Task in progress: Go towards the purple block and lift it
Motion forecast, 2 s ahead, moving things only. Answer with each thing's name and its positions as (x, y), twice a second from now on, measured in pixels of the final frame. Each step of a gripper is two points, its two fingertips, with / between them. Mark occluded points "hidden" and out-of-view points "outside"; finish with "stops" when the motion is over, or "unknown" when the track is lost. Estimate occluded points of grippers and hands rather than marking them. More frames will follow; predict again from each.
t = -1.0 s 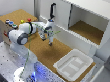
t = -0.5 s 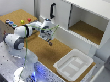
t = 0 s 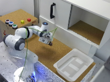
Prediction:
gripper: (49, 42)/(43, 40) (50, 42)/(45, 40) (52, 41)/(47, 39) (53, 42)/(48, 39) (53, 42)/(48, 40)

